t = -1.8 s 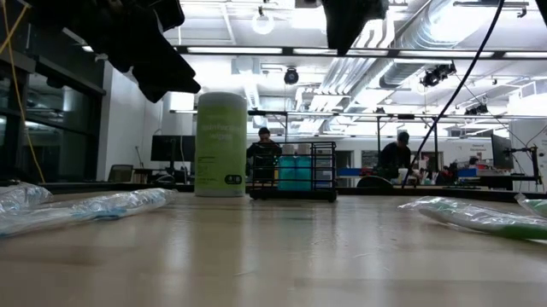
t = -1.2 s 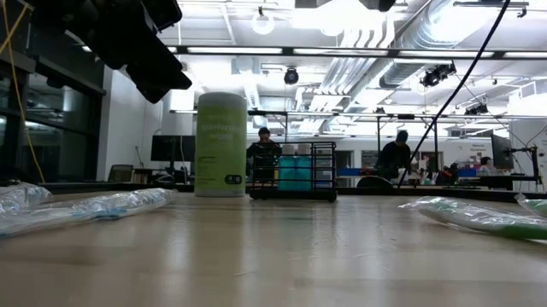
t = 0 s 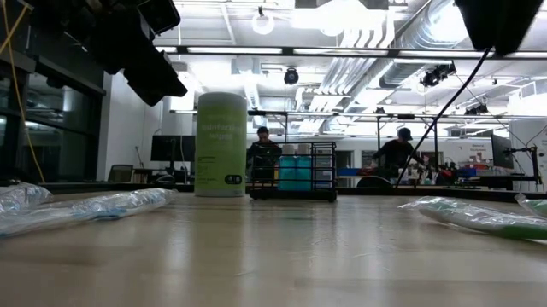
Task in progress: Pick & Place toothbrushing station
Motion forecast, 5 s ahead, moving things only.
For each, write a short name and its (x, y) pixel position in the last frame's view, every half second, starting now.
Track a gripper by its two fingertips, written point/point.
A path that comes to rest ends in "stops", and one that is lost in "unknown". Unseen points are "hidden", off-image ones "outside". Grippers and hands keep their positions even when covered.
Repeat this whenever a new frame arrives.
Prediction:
green toothbrush in clear wrapper: (480, 218) (480, 218) (480, 218) (481, 219) (483, 220) (491, 221) (491, 221) (486, 215) (462, 188) (439, 160) (358, 124)
robot's left gripper: (182, 91)/(172, 77) (182, 91)/(172, 77) (182, 91)/(172, 78) (181, 92)/(171, 79) (181, 92)/(171, 79) (181, 92)/(171, 79) (181, 92)/(171, 79) (181, 92)/(171, 78) (181, 92)/(171, 79) (182, 90)/(172, 77) (187, 47)/(172, 27)
robot's right gripper: (488, 55)/(506, 58) (475, 91)/(494, 95) (472, 93)/(491, 96) (465, 151)/(486, 153) (467, 208)/(488, 208) (468, 234)/(491, 235) (459, 232)/(481, 233) (465, 233)/(477, 233) (456, 229)/(457, 229) (373, 156)/(374, 156) (300, 95)/(301, 96)

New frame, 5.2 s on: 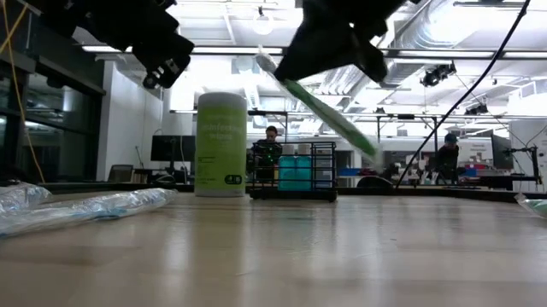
green toothbrush in clear wrapper: (320, 108) (297, 96) (298, 90) (309, 94) (320, 97) (328, 99) (327, 111) (322, 130) (319, 143) stops
robot's left gripper: (190, 47)/(175, 28) (218, 75)/(213, 62) (230, 73)/(226, 63) (226, 83)/(221, 74) stops
robot's right gripper: (281, 79)/(282, 79) (277, 68)/(277, 68) (295, 58)/(295, 58) (307, 73)/(307, 73) (318, 75)/(318, 75) (330, 76)/(330, 76) (328, 81)/(329, 81) (319, 106)/(319, 106) (311, 120)/(311, 120) (310, 122)/(311, 122) (306, 122)/(315, 122)

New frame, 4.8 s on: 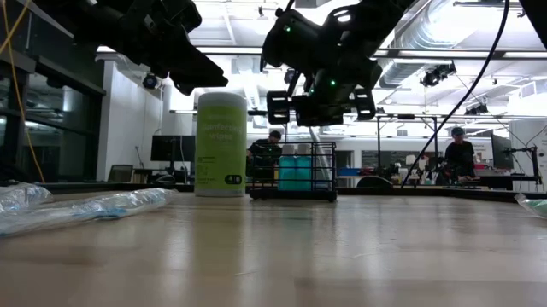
robot's left gripper: (227, 81)/(222, 73) (227, 81)/(222, 73) (226, 81)/(222, 73) (226, 81)/(222, 72) (226, 81)/(222, 72) (225, 82)/(221, 73) (223, 73)/(216, 63) (217, 64)/(207, 53) (214, 61)/(203, 49) stops
robot's right gripper: (308, 122)/(313, 122) (304, 118)/(316, 118) (303, 99)/(315, 99) (298, 81)/(311, 81) (383, 155)/(397, 154) (471, 159)/(492, 157) (520, 139)/outside outside outside outside outside

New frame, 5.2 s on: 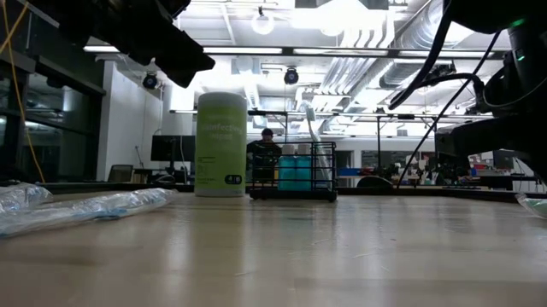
green toothbrush in clear wrapper: (539, 207) (538, 209) (509, 211) (429, 165) (381, 112) (337, 29) (308, 5) hidden hidden hidden hidden
robot's left gripper: (211, 63)/(200, 51) (211, 63)/(199, 51) (211, 63)/(199, 51) (215, 54)/(204, 41) (214, 29)/(201, 11) (227, 13)/outside outside outside outside outside outside
robot's right gripper: outside outside (527, 215)/(529, 215) (416, 154)/(417, 154) (375, 103)/(376, 103) (338, 27)/(338, 28) outside outside outside outside outside

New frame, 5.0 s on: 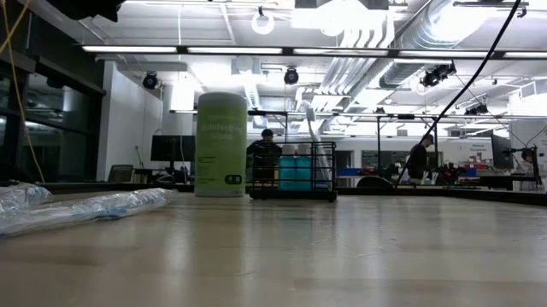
green toothbrush in clear wrapper: hidden hidden hidden hidden (256, 21) (301, 62) (305, 75) (308, 77) (319, 88) (318, 104) (317, 118)
robot's left gripper: outside outside outside outside outside (300, 36)/(300, 36) (301, 44)/(301, 44) (304, 53)/(304, 53) (316, 66)/(317, 65) (318, 80)/(318, 80) (317, 96)/(317, 96)

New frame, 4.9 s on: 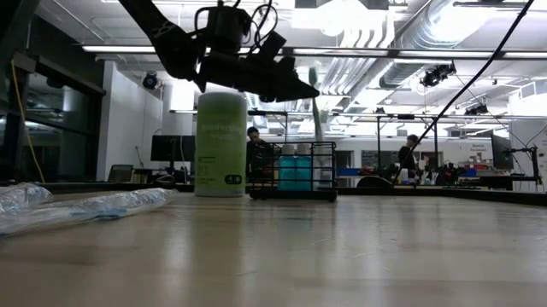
green toothbrush in clear wrapper: (317, 117) (316, 125) (315, 132) (318, 140) (320, 143) (321, 144) stops
robot's left gripper: (318, 94)/(318, 94) (315, 99)/(316, 99) (311, 100)/(315, 98) (315, 91)/(319, 89) (320, 76)/(323, 73) (329, 44)/(331, 41) outside outside outside outside outside
robot's right gripper: outside outside outside outside outside outside outside outside outside (394, 99)/(409, 110) outside

